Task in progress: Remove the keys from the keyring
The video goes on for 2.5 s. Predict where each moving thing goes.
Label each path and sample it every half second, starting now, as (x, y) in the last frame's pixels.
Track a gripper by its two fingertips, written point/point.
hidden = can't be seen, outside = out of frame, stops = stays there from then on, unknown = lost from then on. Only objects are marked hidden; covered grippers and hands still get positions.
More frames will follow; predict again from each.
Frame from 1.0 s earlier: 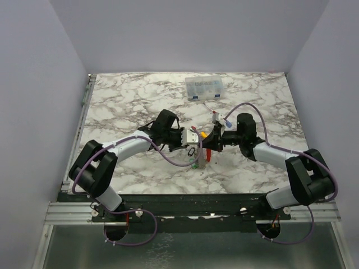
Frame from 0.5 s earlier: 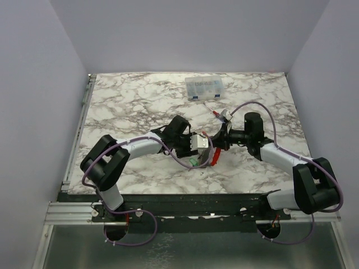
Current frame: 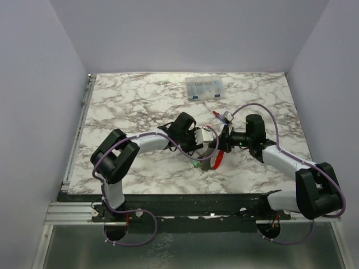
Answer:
metal keyring holder with red handle: (212, 159) (213, 159) (211, 159) (203, 159) (200, 157) (199, 155)
key with black and white tag: (192, 152) (181, 147) (161, 144) (148, 143) (145, 145) (145, 146)
key with black tag: hidden hidden (197, 158) (189, 158) (186, 154) (185, 153)
robot's left gripper: (194, 142)/(195, 150) (184, 140)/(185, 143) (157, 137)/(158, 139) (146, 136)/(147, 138) (143, 136)/(146, 142) (143, 109)/(155, 122)
robot's right gripper: (210, 144)/(210, 144) (210, 145)/(210, 145) (205, 145)/(205, 145) (191, 150)/(191, 150) (186, 144)/(187, 138) (193, 126)/(199, 113)

